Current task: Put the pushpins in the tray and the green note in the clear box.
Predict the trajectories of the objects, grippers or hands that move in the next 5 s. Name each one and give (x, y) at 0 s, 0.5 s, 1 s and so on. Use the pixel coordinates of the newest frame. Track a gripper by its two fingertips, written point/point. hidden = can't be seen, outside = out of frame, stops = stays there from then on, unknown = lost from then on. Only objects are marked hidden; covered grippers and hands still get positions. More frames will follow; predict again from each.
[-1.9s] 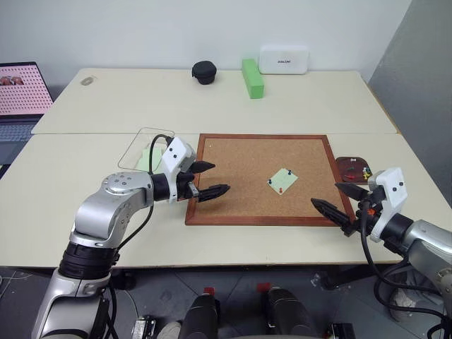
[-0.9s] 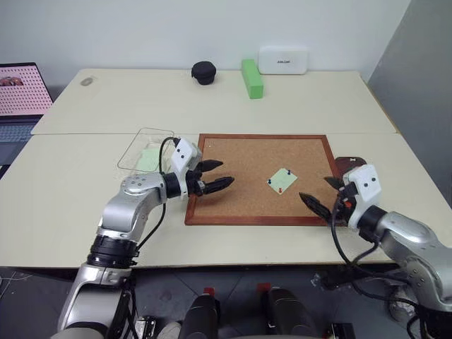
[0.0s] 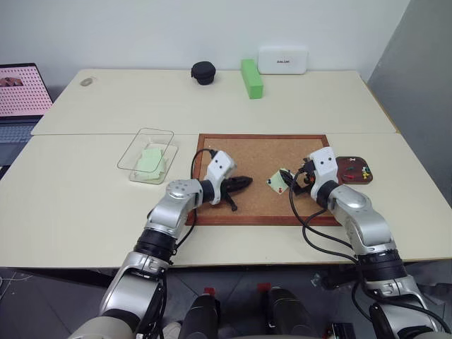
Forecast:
dark pushpin: (290, 172) (289, 173) hidden hidden hidden hidden hidden hidden hidden (361, 170) (360, 170)
left gripper: (253, 180)/(252, 179) (253, 185)/(252, 184) (255, 185)/(254, 184) (257, 186)/(256, 185) (257, 186)/(256, 185) (256, 188)/(256, 186) (257, 188)/(256, 186) stops
right gripper: (280, 170)/(304, 159) (275, 177)/(296, 165) (281, 172)/(289, 167) (285, 170)/(288, 168) (288, 161)/(290, 160) (342, 159)/(344, 157) (355, 159)/(361, 157) (337, 164)/(359, 158) (296, 183)/(317, 172) (269, 197)/(287, 184) (268, 194)/(281, 185)

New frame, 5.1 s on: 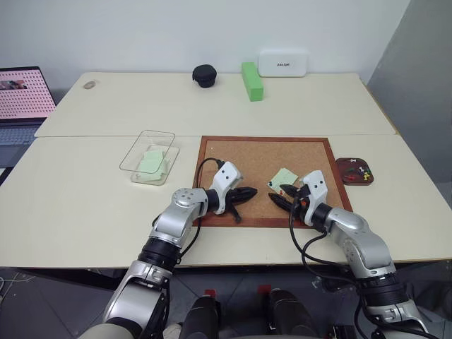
red pushpin: (281, 192) hidden hidden hidden hidden hidden hidden (347, 169) stops
right gripper: (268, 194)/(280, 186) (276, 189)/(278, 187) (278, 172)/(279, 170) (302, 169)/(304, 167) (333, 166)/(335, 165) (344, 166)/(349, 162) (335, 169)/(351, 159) (277, 178)/(294, 167) (263, 181)/(276, 172) (265, 181)/(270, 177) (270, 177)/(271, 175)

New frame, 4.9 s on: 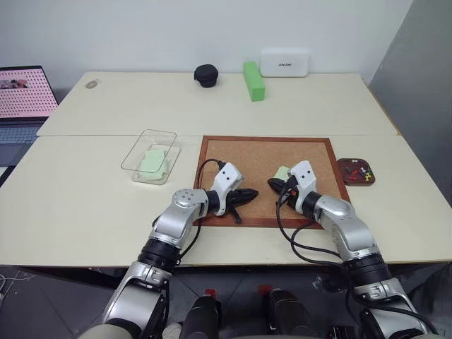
green note: (284, 179) (292, 167) (297, 172) (284, 171) (279, 169) (275, 170) (271, 174) (271, 183) (283, 186) (289, 186) (283, 187)
dark pushpin: hidden hidden (285, 184) (273, 187) (267, 186) (263, 185) (262, 184) hidden hidden hidden hidden
left gripper: (258, 193)/(258, 191) (258, 189)/(258, 188) (263, 175)/(266, 171) (269, 173)/(275, 167) (273, 173)/(279, 167) (275, 174)/(280, 169) (272, 175)/(276, 171) (272, 180)/(274, 178) (288, 184)/(289, 182) (295, 184)/(295, 183) (288, 185)/(289, 183)
right gripper: (268, 181)/(269, 179) (277, 169)/(278, 167) (281, 185)/(282, 181) (269, 188)/(270, 184) (263, 187)/(264, 183) (259, 186)/(261, 183) (259, 182)/(260, 179) (276, 167)/(278, 163) (347, 152)/(348, 150) (355, 159)/(361, 157) (343, 161)/(366, 155)

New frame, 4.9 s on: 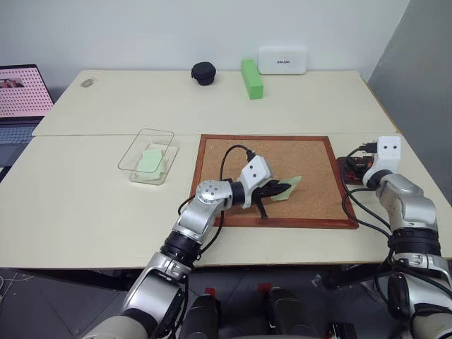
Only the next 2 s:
green note: (285, 189) (276, 180) (250, 162) hidden (152, 157)
left gripper: (290, 186)/(291, 185) (281, 177)/(282, 176) (254, 158)/(254, 157) (157, 135)/(155, 134) (144, 138)/(141, 135)
right gripper: (346, 161)/(368, 155) (331, 161)/(356, 154) (306, 162)/(332, 152) (261, 168)/(282, 145) (265, 169)/(287, 145)

